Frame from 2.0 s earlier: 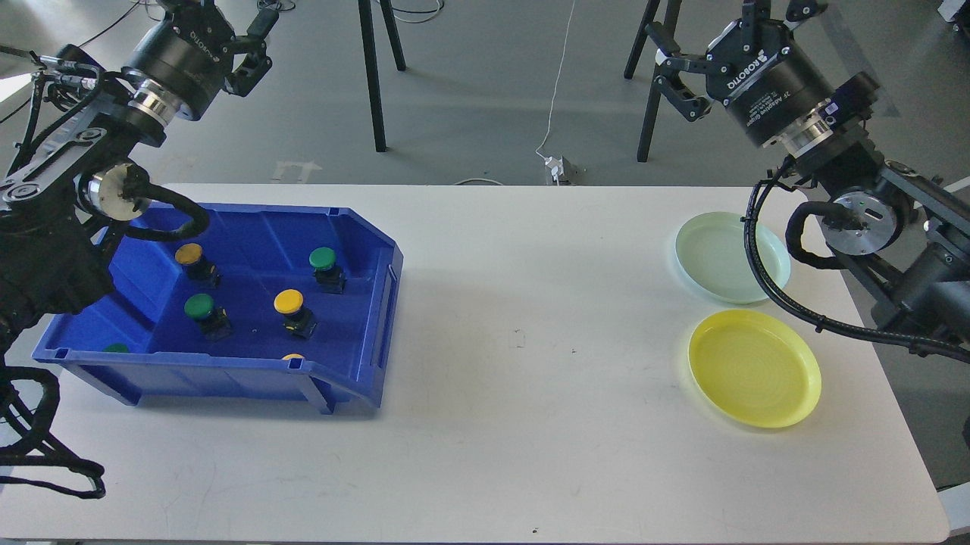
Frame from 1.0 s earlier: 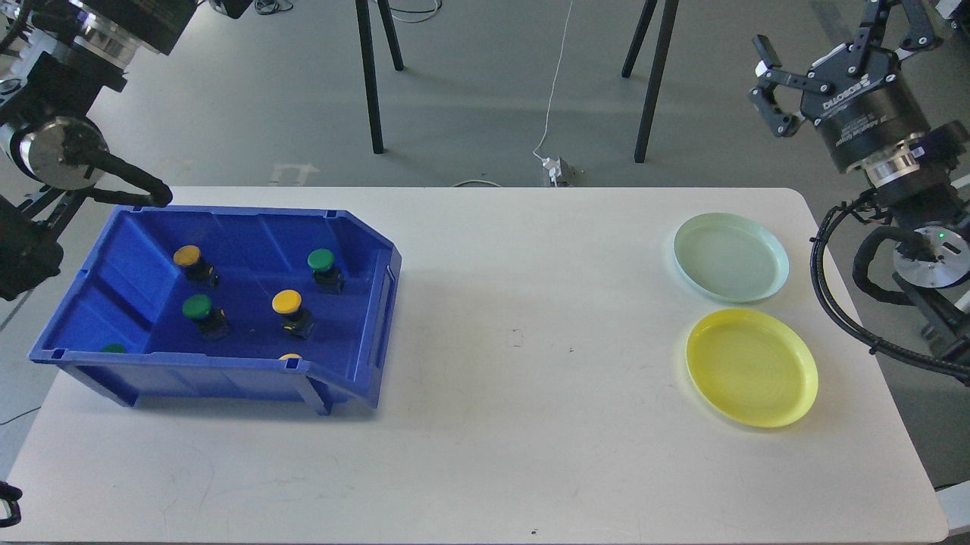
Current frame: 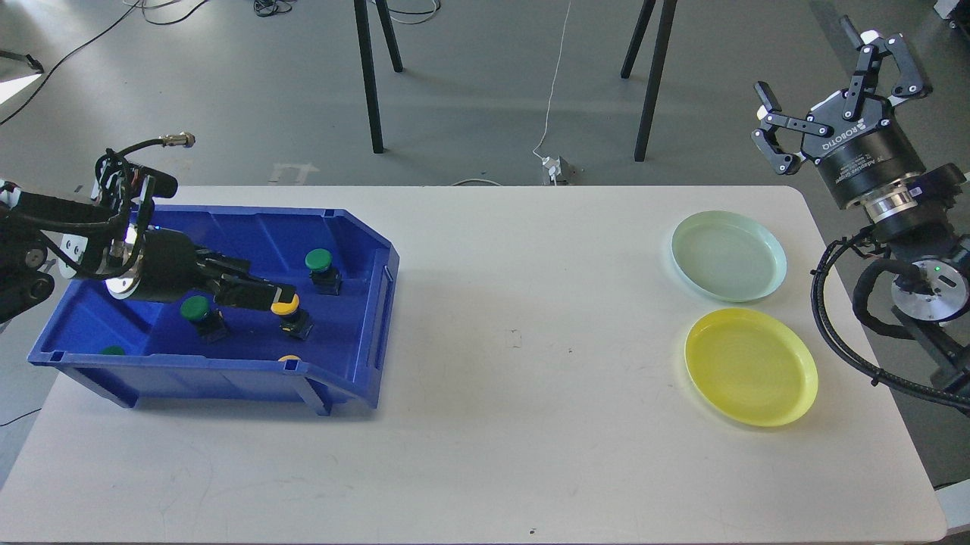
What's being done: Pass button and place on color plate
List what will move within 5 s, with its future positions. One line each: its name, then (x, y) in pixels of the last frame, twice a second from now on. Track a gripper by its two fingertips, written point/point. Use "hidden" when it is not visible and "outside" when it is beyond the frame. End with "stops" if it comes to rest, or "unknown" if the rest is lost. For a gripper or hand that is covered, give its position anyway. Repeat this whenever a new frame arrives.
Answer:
yellow push button: (294, 313) (294, 313) (294, 313) (296, 314) (299, 315) (302, 316) (287, 282) (261, 178) (467, 133) (495, 143) (497, 142)
robot's left gripper: (286, 293)/(242, 272) (303, 297)/(258, 281) (308, 301)/(263, 287) (314, 308)/(269, 297) (316, 313)/(285, 306) (303, 318)/(298, 316) (287, 280)/(282, 279) (257, 172)/(249, 173) (460, 125)/(458, 134) (491, 135)/(488, 145) (486, 131)/(484, 141)
robot's right gripper: (843, 18)/(763, 78) (849, 29)/(769, 87) (847, 39)/(768, 96) (846, 51)/(768, 107) (845, 61)/(769, 116) (847, 62)/(770, 116) (843, 75)/(768, 127) (878, 67)/(796, 117) (766, 80)/(708, 141) (586, 120)/(546, 183) (536, 125)/(496, 187)

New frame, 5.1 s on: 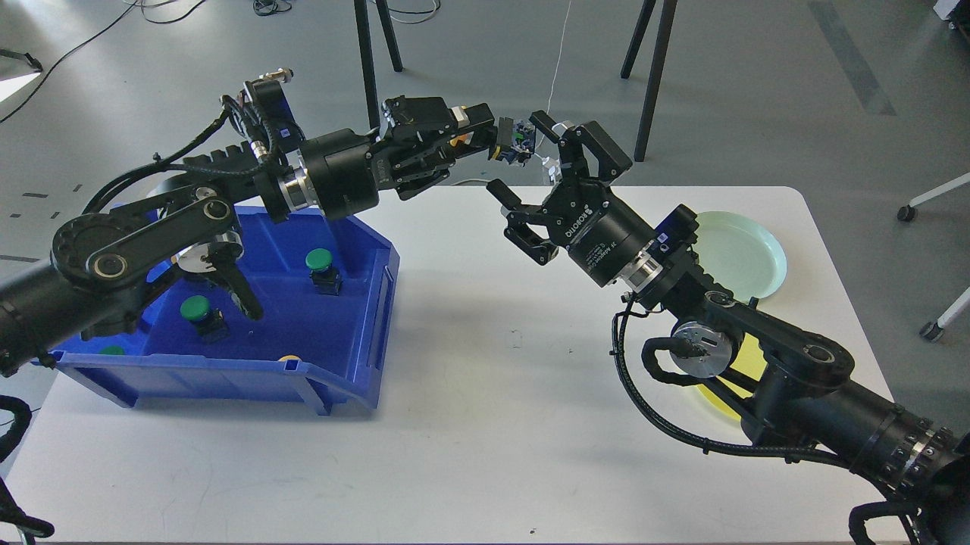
yellow push button: (496, 141) (491, 135) (488, 125) (521, 121) (706, 196) (798, 347) (761, 355) (762, 339) stops
robot's left gripper: (486, 131)/(484, 141) (479, 123)/(477, 134) (475, 111)/(471, 147) (464, 99)/(463, 149) (455, 95)/(457, 147) (454, 94)/(456, 146) (449, 91)/(452, 144) (417, 70)/(428, 129) (270, 48)/(271, 98) (242, 255)/(200, 230) (234, 296)/(192, 272)
robot's right gripper: (531, 118)/(492, 180) (503, 117)/(494, 131) (496, 120)/(496, 120) (510, 116)/(510, 117) (762, 226)/(762, 226) (804, 353)/(803, 359) (780, 342)/(777, 374) (796, 233)/(774, 273) outside/(791, 46) (860, 19)/(773, 76) (866, 29)/(779, 85)

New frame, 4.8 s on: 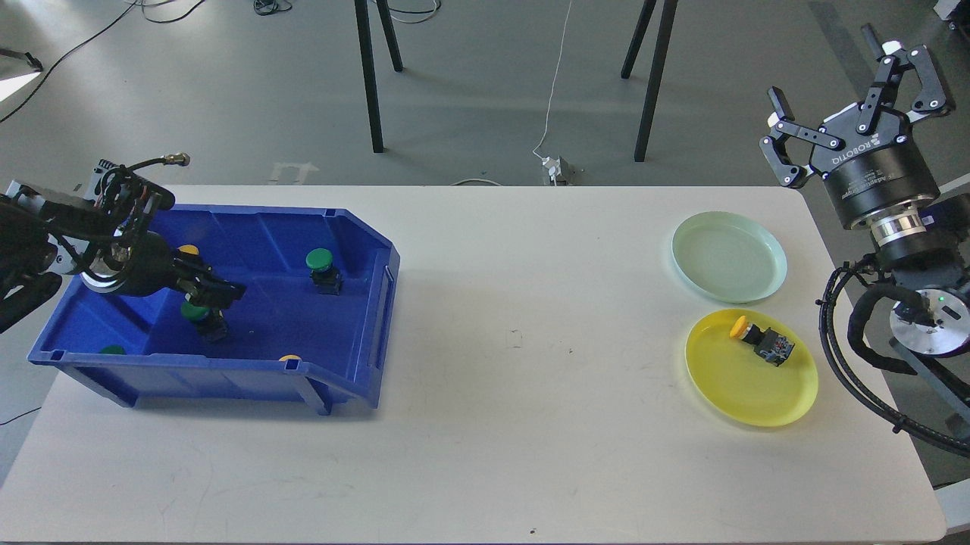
green push button: (205, 316) (205, 316) (205, 316) (205, 316) (207, 317) (201, 305) (182, 273) (256, 194) (446, 162) (451, 172) (447, 155)
robot's left gripper: (236, 288)/(193, 264) (231, 299)/(187, 276) (222, 313)/(178, 290) (219, 312)/(179, 293) (216, 320)/(181, 304) (206, 314)/(198, 311) (176, 273)/(168, 270) (228, 176)/(222, 177) (426, 159)/(424, 165) (433, 169)/(431, 176) (427, 153)/(426, 162)
robot's right gripper: (863, 28)/(776, 85) (861, 35)/(775, 91) (862, 45)/(777, 100) (862, 51)/(778, 106) (861, 58)/(777, 112) (860, 65)/(778, 117) (861, 66)/(778, 118) (842, 77)/(764, 129) (714, 121)/(678, 176) (549, 136)/(554, 178) (497, 157)/(510, 191)

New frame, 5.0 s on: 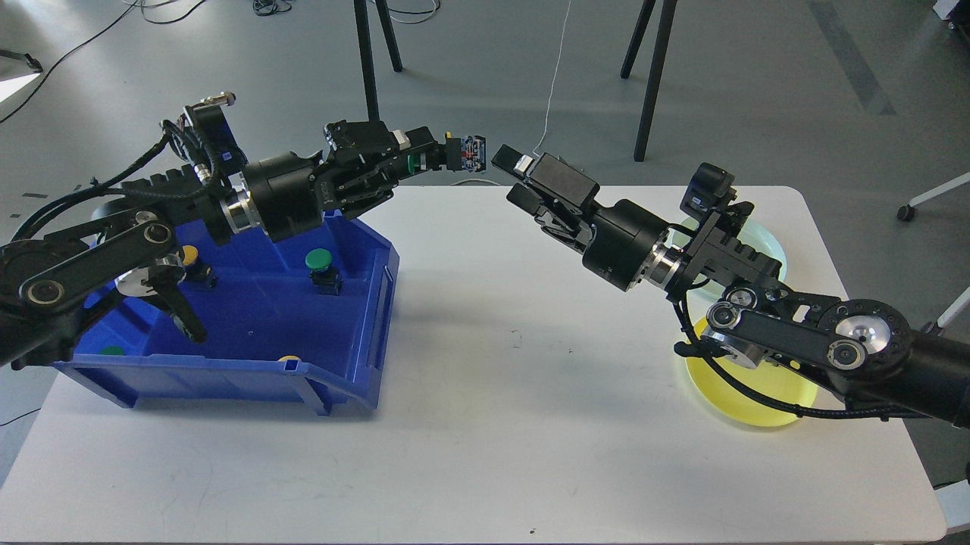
green push button: (447, 154) (455, 159) (469, 158) (472, 153) (467, 150) (463, 148) (459, 143) (459, 138) (469, 133) (563, 142) (738, 192)
robot's left gripper: (427, 153)/(426, 162) (434, 156)/(433, 166) (456, 158)/(456, 168) (453, 154)/(453, 166) (448, 155)/(449, 167) (445, 151)/(447, 164) (441, 146)/(443, 159) (432, 129)/(440, 177) (428, 128)/(438, 187) stops
robot's right gripper: (497, 157)/(510, 191) (533, 149)/(535, 191) (534, 150)/(521, 200) (523, 137)/(505, 189) (491, 137)/(476, 186) (478, 126)/(466, 170) (477, 117)/(468, 148) (470, 117)/(467, 128) (472, 120)/(469, 129) (578, 112)/(576, 119) (757, 200)/(754, 207)

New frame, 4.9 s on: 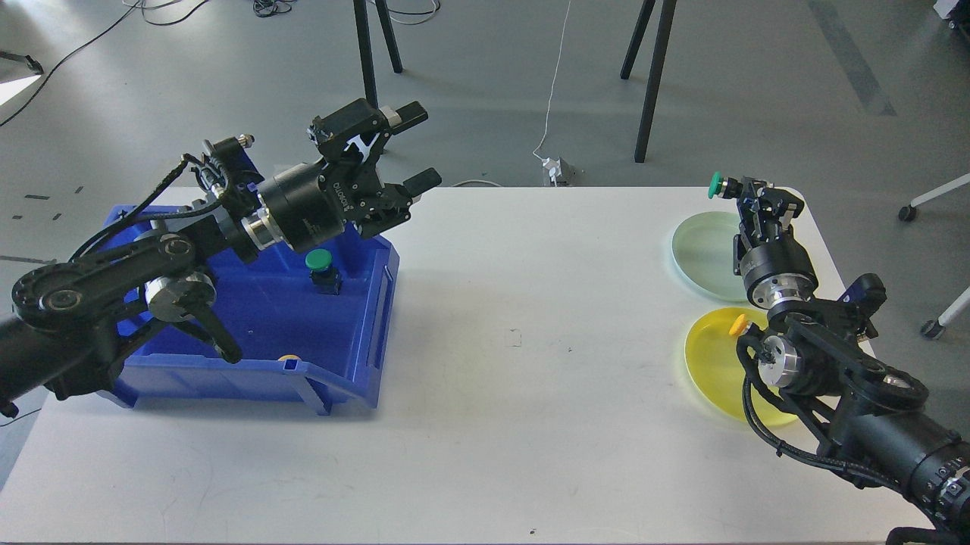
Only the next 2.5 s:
green push button: (735, 189) (752, 204) (747, 231) (744, 257) hidden (749, 268)
robot's left gripper: (423, 123)/(436, 184) (423, 123)/(436, 184) (422, 123)/(436, 184) (422, 123)/(436, 184) (391, 93)/(417, 160) (161, 11)/(208, 77)
robot's right gripper: (749, 185)/(746, 191) (767, 205)/(762, 212) (753, 243)/(747, 253) (770, 237)/(743, 275) (736, 145)/(698, 193) outside/(661, 34)

